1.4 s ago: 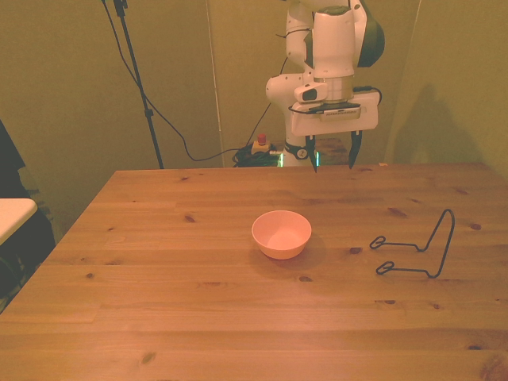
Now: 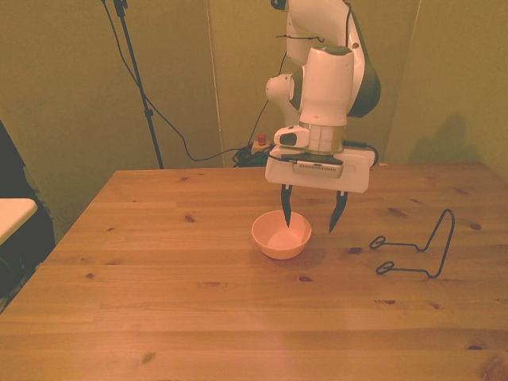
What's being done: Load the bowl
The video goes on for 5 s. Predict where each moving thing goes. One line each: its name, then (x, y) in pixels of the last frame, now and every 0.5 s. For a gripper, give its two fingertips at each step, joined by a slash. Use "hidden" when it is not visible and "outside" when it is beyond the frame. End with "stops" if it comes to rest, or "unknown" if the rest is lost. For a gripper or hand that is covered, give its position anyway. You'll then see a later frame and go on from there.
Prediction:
orange plastic bowl: (282, 234) (282, 234) (282, 234) (291, 232) (320, 218) (366, 203) (393, 212) (416, 219) (419, 226) (422, 235) (419, 240)
robot gripper: (288, 227)/(330, 233) (294, 240)/(333, 246) (298, 244)/(321, 247) (312, 236)/(324, 241) (344, 216)/(351, 222) (390, 194)/(398, 200) (416, 199)/(425, 204) (437, 205)/(447, 208) (438, 211)/(450, 213) (439, 220)/(450, 221) (437, 227)/(448, 225)

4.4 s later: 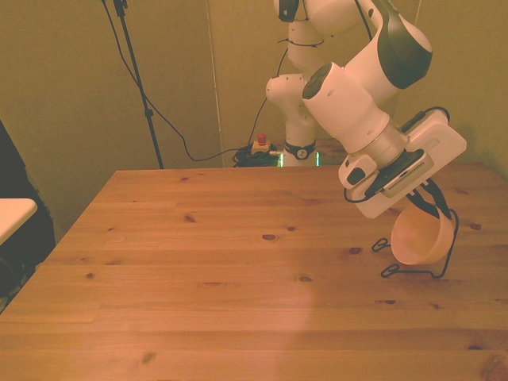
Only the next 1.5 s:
robot gripper: (440, 219)/(451, 220) (437, 225)/(448, 226) (437, 231)/(450, 221) (402, 213)/(433, 191)

